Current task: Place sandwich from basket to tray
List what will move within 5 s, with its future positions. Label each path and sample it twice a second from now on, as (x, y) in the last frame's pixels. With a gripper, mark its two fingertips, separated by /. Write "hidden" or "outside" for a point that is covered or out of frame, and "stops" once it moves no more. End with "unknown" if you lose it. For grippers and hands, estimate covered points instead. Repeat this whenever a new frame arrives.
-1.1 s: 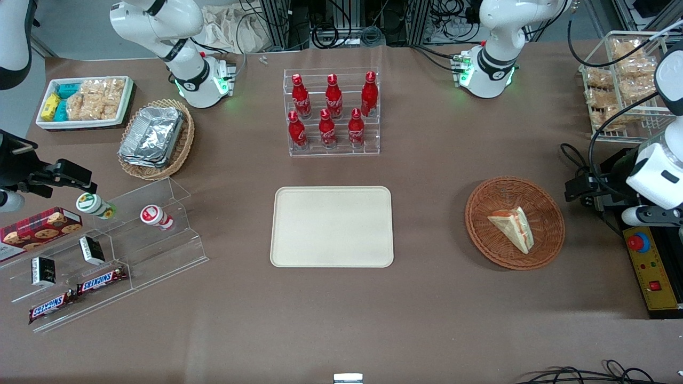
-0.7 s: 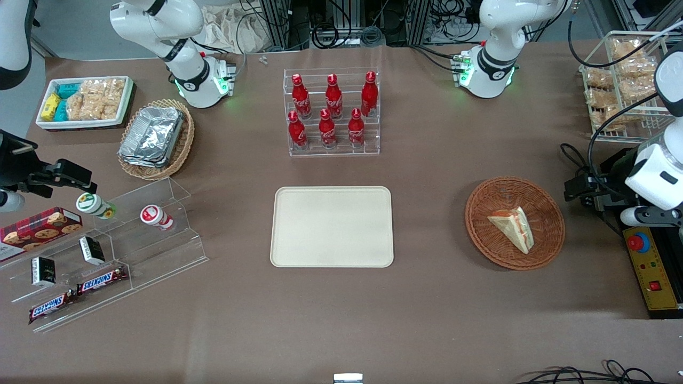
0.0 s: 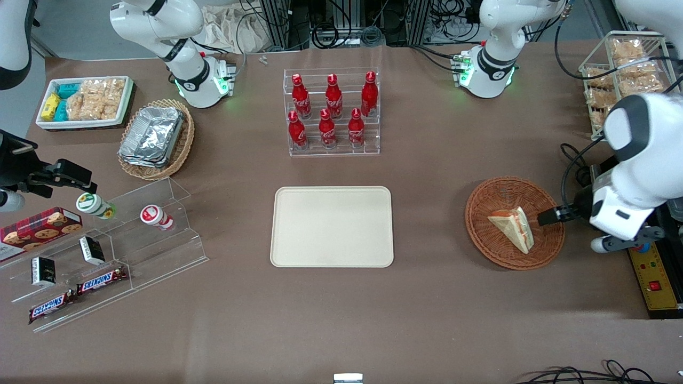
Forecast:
gripper: (541, 228)/(574, 221) (525, 236)/(549, 220) (514, 235)/(534, 219) (509, 234)/(529, 218) (507, 235)/(523, 220) (510, 231)/(516, 226) (516, 225)/(520, 222) (505, 208)/(512, 205) (438, 196)/(445, 195) (381, 214)/(387, 214) (365, 220)/(372, 220)

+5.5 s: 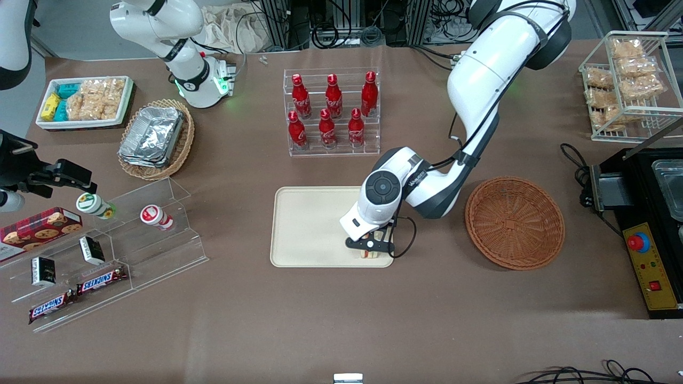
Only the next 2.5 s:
gripper: (364, 229)/(371, 230) (358, 227)/(381, 230) (371, 226)/(404, 226) (435, 207)/(474, 200) (516, 205)/(555, 200) (546, 203)/(586, 200)

